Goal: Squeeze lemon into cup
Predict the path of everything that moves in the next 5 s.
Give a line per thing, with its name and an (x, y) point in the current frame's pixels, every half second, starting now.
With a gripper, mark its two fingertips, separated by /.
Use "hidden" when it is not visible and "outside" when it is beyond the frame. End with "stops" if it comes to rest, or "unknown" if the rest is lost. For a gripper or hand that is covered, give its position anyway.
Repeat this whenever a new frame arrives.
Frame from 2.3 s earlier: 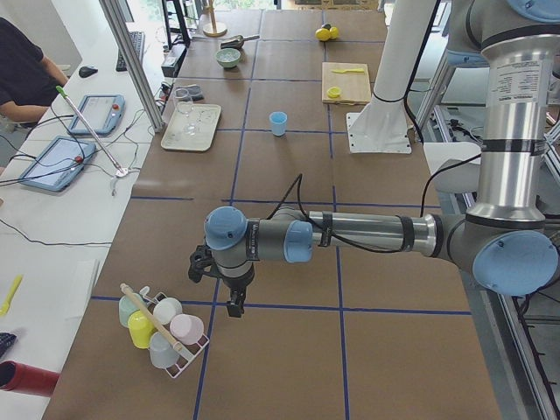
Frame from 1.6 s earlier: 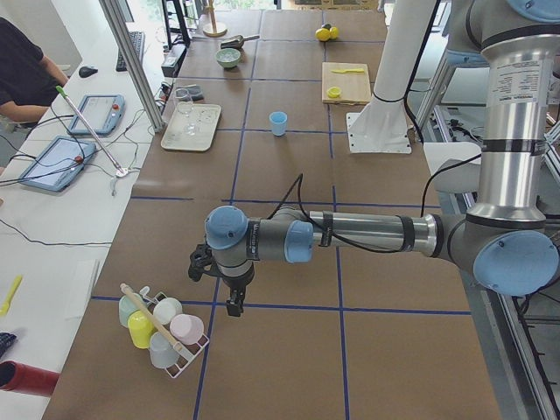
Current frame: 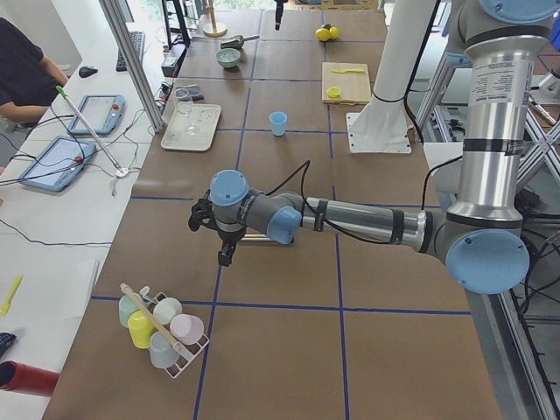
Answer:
right gripper: (277, 30)/(277, 28) (289, 45)/(290, 43) (302, 60)/(303, 58) (314, 74)/(314, 72) (325, 88)/(326, 86) (330, 95)/(331, 92) stops

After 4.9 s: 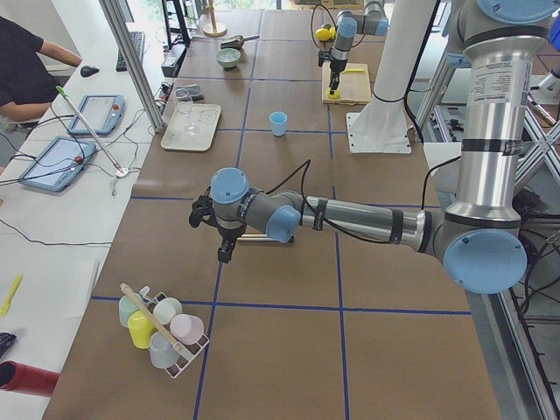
yellow lemon slice: (333, 92) (329, 90) (325, 88) (322, 86) (307, 90) (291, 95) (276, 99) (276, 107) (276, 122) (277, 138) (277, 148)
light blue cup: (278, 123) (278, 123) (278, 123) (278, 123) (278, 123) (278, 123) (278, 123) (278, 123) (278, 129) (277, 135) (277, 138)
right gripper: (332, 94)/(333, 92) (328, 92)/(329, 89) (324, 89)/(325, 87) (320, 86)/(321, 84) (305, 90)/(306, 88) (289, 95)/(290, 93) (274, 100)/(275, 98) (272, 109)/(273, 106) stops

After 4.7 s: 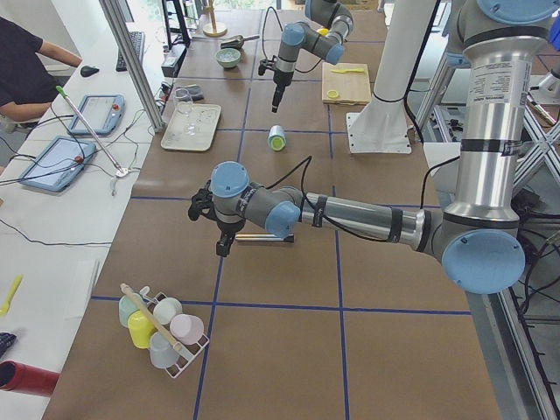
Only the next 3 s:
yellow lemon slice: (277, 144) (277, 151) (277, 156) stops
right gripper: (274, 112)/(275, 109) (274, 112)/(275, 109) (274, 112)/(275, 109) (274, 111)/(275, 109) (272, 106)/(273, 103) (266, 86)/(267, 83) (259, 51)/(260, 48)

